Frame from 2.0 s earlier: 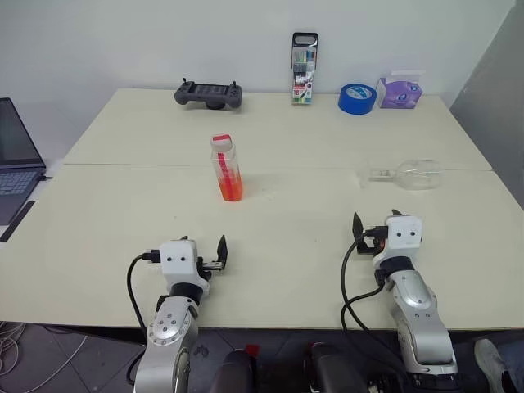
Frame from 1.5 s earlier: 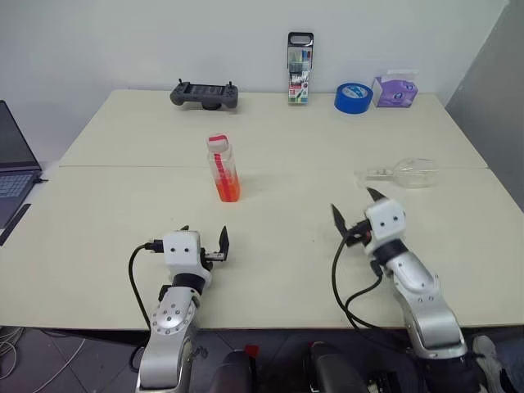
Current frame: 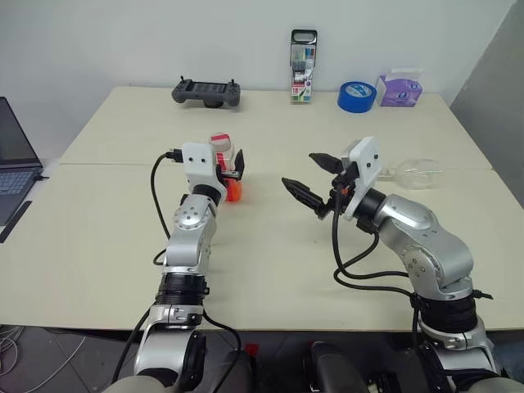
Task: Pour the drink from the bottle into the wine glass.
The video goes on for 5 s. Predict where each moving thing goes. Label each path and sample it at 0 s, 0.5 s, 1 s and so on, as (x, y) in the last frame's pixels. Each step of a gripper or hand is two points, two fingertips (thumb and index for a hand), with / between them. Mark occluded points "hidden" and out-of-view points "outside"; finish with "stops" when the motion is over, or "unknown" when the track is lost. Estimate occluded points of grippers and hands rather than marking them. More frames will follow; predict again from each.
clear plastic drink bottle: (227, 171) (227, 170) (251, 172) (268, 197) (279, 207) (291, 216) (299, 220) (297, 222) (295, 218) (295, 216) (313, 232)
white bottle cap with red stripe: (220, 141) (222, 141) (245, 141) (267, 165) (280, 175) (293, 185) (301, 190) (300, 193) (300, 188) (300, 186) (321, 206)
left gripper: (204, 149)/(242, 148) (211, 148)/(238, 148) (238, 147)/(264, 154) (260, 170)/(283, 184) (270, 180)/(295, 197) (282, 189)/(306, 208) (290, 193)/(312, 218) (288, 195)/(310, 219) (287, 192)/(309, 215) (288, 190)/(309, 213) (310, 206)/(332, 233)
right gripper: (282, 178)/(309, 155) (280, 179)/(308, 155) (266, 164)/(297, 144) (261, 165)/(295, 150) (261, 177)/(292, 162) (276, 191)/(292, 172) (283, 207)/(293, 174) (272, 190)/(301, 162) (273, 183)/(305, 163) (281, 187)/(305, 173) (307, 218)/(316, 195)

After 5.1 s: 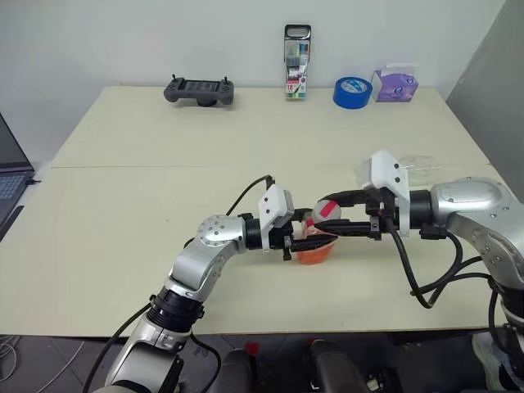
clear plastic drink bottle: (318, 236) (314, 234) (303, 217) (300, 211) (299, 207) (305, 207) (314, 218) (303, 212) stops
white bottle cap with red stripe: (327, 211) (323, 209) (306, 190) (303, 183) (301, 179) (308, 177) (318, 189) (305, 183) stops
left gripper: (316, 210)/(338, 237) (311, 210)/(332, 235) (296, 193)/(320, 214) (291, 186)/(317, 208) (290, 182)/(315, 204) (295, 183)/(320, 204) (307, 192)/(332, 215) (295, 187)/(319, 206) (294, 188)/(318, 207) stops
right gripper: (314, 225)/(318, 201) (314, 228)/(318, 197) (304, 210)/(318, 183) (289, 188)/(313, 170) (281, 175)/(306, 166) (289, 181)/(304, 165) (307, 199)/(310, 174) (313, 185)/(324, 143) (283, 174)/(314, 145) (282, 180)/(313, 156) (285, 183)/(317, 159)

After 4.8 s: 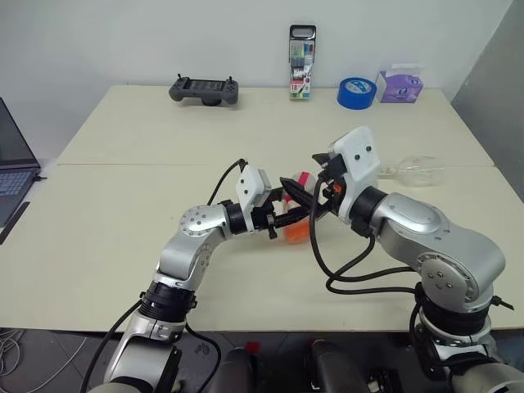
clear plastic drink bottle: (300, 211) (300, 213) (297, 212) (296, 211) (296, 211) (296, 208) (296, 209) (297, 206) (270, 192) (209, 170) (176, 164)
white bottle cap with red stripe: (303, 183) (304, 185) (300, 184) (300, 183) (300, 182) (299, 180) (311, 141) (376, 201) (407, 237) hidden hidden
left gripper: (292, 188)/(315, 207) (292, 189)/(315, 209) (289, 188)/(313, 207) (288, 188)/(312, 207) (287, 188)/(312, 206) (287, 186)/(312, 205) (287, 186)/(312, 205) (288, 182)/(314, 201) (259, 170)/(286, 185) (193, 150)/(220, 155) (157, 146)/(184, 146)
right gripper: (280, 178)/(312, 156) (293, 191)/(323, 165) (307, 191)/(336, 164) (291, 184)/(321, 162) (277, 186)/(306, 167) (283, 181)/(303, 168) (296, 141)/(315, 130) (361, 195)/(382, 190) (358, 221)/(391, 212) (280, 209)/(307, 188) (247, 201)/(272, 176)

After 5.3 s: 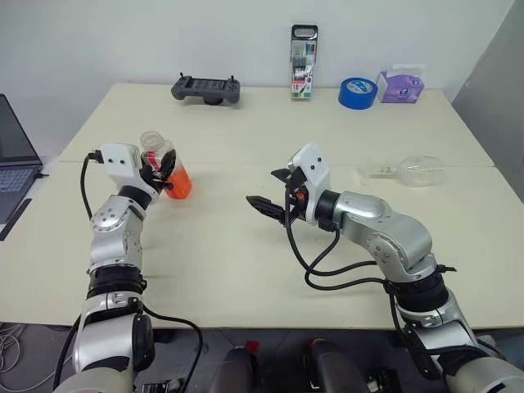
clear wine glass: (404, 171) (403, 171) (402, 170) (400, 170) (398, 170) (397, 170) (346, 158) (269, 151) (269, 167) (272, 170) (272, 170)
left gripper: (148, 151)/(174, 149) (142, 164)/(185, 168) (154, 222)/(189, 228) (221, 225)/(249, 241) (270, 210)/(295, 235) (271, 205)/(295, 230) (252, 201)/(278, 224) (217, 201)/(247, 218) (206, 204)/(238, 220) (210, 201)/(241, 218) (206, 205)/(237, 220)
right gripper: (246, 197)/(271, 173) (249, 198)/(274, 174) (312, 188)/(340, 181) (359, 169)/(375, 180) (382, 156)/(386, 177) (380, 159)/(384, 174) (334, 159)/(339, 165) (265, 167)/(275, 165) (264, 183)/(275, 181) (266, 187)/(277, 186) (266, 198)/(278, 192)
human hand: outside outside outside outside (55, 333)/(27, 291) (31, 336)/(13, 297) (13, 337)/(2, 301) outside outside outside outside

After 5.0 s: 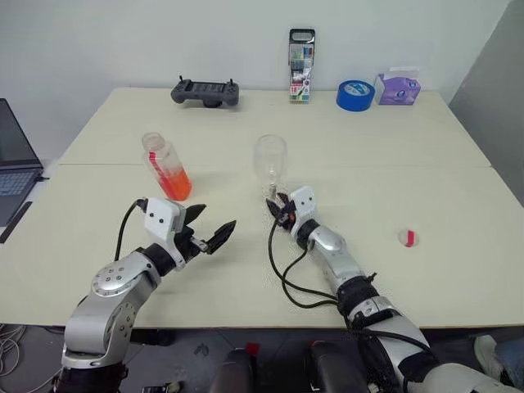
clear plastic drink bottle: (168, 168) (168, 168) (168, 168) (167, 166) (167, 165) (166, 165) (175, 148) (198, 119) (220, 114) (230, 113) (231, 107)
white bottle cap with red stripe: (409, 238) (409, 238) (411, 239) (412, 239) (413, 239) (412, 238) (414, 239) (418, 242) hidden hidden hidden
left gripper: (206, 205)/(237, 220) (184, 215)/(216, 226) (155, 194)/(191, 201) (145, 172)/(184, 178) (142, 156)/(184, 162) (145, 149)/(188, 155) (161, 130)/(193, 132) (191, 101)/(218, 109) (229, 105)/(246, 106) (243, 121)/(252, 97) (244, 120)/(256, 95)
right gripper: (266, 198)/(278, 192) (277, 216)/(302, 199) (307, 142)/(332, 112) (304, 133)/(327, 100) (298, 142)/(319, 110) (298, 143)/(319, 112) (313, 156)/(336, 124) (322, 179)/(349, 147) (306, 186)/(336, 155) (307, 182)/(339, 153) (307, 178)/(338, 151)

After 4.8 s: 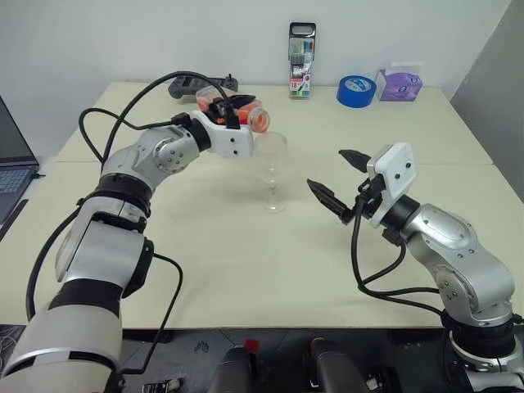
clear plastic drink bottle: (232, 110) (230, 103) (230, 99) (226, 100) (225, 99) (227, 94) (227, 92) (218, 89) (172, 107) (151, 166) (150, 167)
left gripper: (245, 122)/(256, 97) (244, 117)/(256, 93) (244, 114)/(257, 89) (241, 115)/(254, 90) (240, 115)/(253, 90) (242, 109)/(254, 84) (242, 106)/(254, 81) (226, 96)/(241, 76) (160, 91)/(188, 91) (131, 148)/(161, 147) (124, 152)/(168, 154)
right gripper: (307, 179)/(338, 151) (307, 177)/(339, 150) (306, 178)/(338, 151) (303, 181)/(334, 154) (301, 183)/(331, 156) (300, 183)/(331, 156) (299, 182)/(330, 155) (291, 178)/(321, 150) (257, 176)/(285, 140) (229, 205)/(253, 169) (232, 204)/(255, 168)

